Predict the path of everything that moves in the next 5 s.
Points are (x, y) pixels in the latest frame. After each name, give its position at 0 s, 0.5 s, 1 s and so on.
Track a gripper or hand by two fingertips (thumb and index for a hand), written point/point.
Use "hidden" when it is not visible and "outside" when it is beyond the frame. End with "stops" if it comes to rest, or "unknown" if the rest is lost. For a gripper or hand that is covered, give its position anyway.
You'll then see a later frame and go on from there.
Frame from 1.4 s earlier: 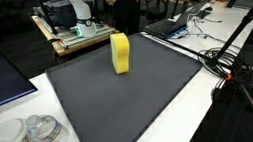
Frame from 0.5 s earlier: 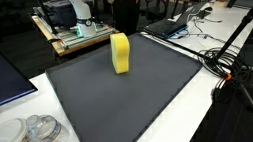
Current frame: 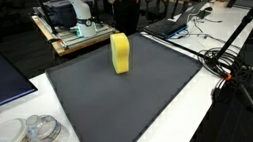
hand on the right: outside outside outside outside outside outside outside outside outside (126, 0)/(125, 4) (132, 1)/(132, 6)
gripper: (121, 1)/(133, 0) (124, 2)/(137, 7) (127, 3)/(139, 11) (126, 3)/(138, 10) outside/(131, 4) (109, 1)/(124, 2) (97, 2)/(114, 1) (94, 4)/(111, 2) (84, 12)/(102, 4) (75, 21)/(93, 10) (77, 34)/(95, 25)

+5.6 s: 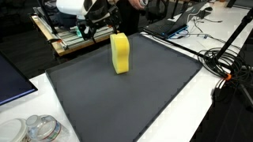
hand on the right: (141, 2)/(143, 8) (148, 1)/(150, 5) outside outside outside outside outside outside outside outside outside
gripper: (95, 43)/(114, 34) (109, 35)/(124, 23) (118, 32)/(128, 17) (120, 37)/(128, 20) (124, 35)/(132, 19) (133, 29)/(142, 17) (147, 28)/(156, 21) (137, 17)/(148, 17) (124, 12)/(140, 13) (122, 14)/(139, 14) (114, 27)/(131, 27)

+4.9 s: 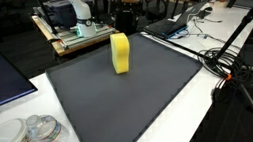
yellow sponge: (120, 53) (120, 53) (120, 53) (120, 53) (120, 54) (120, 53) (123, 44) hidden hidden hidden hidden
gripper: (116, 26)/(133, 26) (109, 35)/(127, 34) (109, 40)/(127, 38) (109, 44)/(126, 42) (111, 48)/(124, 46) (116, 48)/(122, 48) (120, 37)/(122, 37) (124, 3)/(127, 3) outside outside outside

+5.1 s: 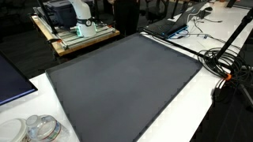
yellow sponge: hidden (133, 35) (135, 47) (137, 60) stops
gripper: outside outside outside outside (130, 8)/(147, 11) (132, 24)/(147, 26) (133, 23)/(147, 26) (135, 20)/(146, 24) (135, 21)/(144, 27) (137, 23)/(145, 30) (135, 22)/(144, 27)

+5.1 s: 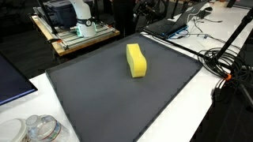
hand on the right: outside outside outside outside outside (124, 2)/(126, 7) (128, 5)/(130, 11) outside outside outside outside
gripper: (134, 22)/(144, 26) (123, 21)/(134, 20) (114, 21)/(124, 15) (107, 27)/(119, 18) (108, 38)/(121, 28) (113, 49)/(128, 38) (114, 55)/(129, 43) (125, 57)/(138, 42) (132, 61)/(140, 45) (144, 56)/(147, 43) (158, 49)/(158, 39)

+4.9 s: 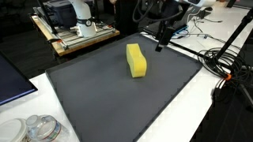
yellow sponge: (136, 60) (136, 60) (136, 60) (136, 60) (136, 60) (136, 60) (136, 61) (137, 61) (139, 60) (139, 50) (139, 33)
gripper: (157, 51)/(157, 40) (159, 38)/(162, 34) (152, 29)/(160, 30) (138, 24)/(150, 26) (128, 36)/(143, 33) (122, 48)/(136, 40) (125, 54)/(136, 45) (130, 56)/(137, 51) (134, 54)/(136, 53) (135, 46)/(136, 45) (134, 28)/(135, 28)

